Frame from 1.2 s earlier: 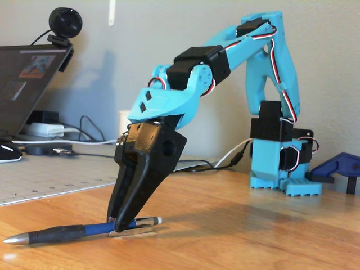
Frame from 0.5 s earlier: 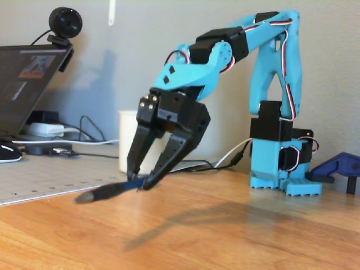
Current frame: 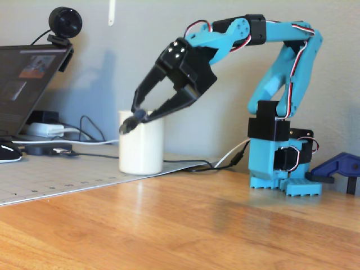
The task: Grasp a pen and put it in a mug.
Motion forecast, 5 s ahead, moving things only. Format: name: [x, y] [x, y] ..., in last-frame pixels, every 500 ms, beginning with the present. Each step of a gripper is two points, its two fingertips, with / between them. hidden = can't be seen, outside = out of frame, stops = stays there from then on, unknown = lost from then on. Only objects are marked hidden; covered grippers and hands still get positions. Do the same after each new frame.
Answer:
blue pen with black grip: [134, 120] [139, 64] [142, 42] [137, 42] [142, 40] [146, 63] [154, 92] [149, 121] [142, 134] stops
gripper: [138, 121]/[135, 118] [140, 58]/[139, 54] [146, 34]/[146, 30] [142, 29]/[142, 28] [151, 19]/[150, 19] [148, 50]/[147, 51] [159, 89]/[159, 89] [158, 90]/[157, 94] [158, 83]/[152, 74] [175, 84]/[174, 79] [215, 134]/[215, 133]

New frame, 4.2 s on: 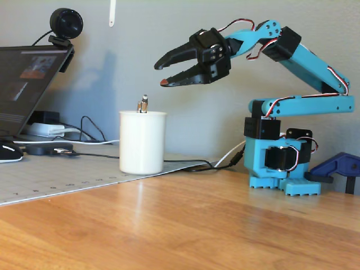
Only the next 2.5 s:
gripper: [158, 83]/[154, 71] [192, 90]/[191, 89] [231, 150]/[230, 150] [242, 187]/[242, 186] stops

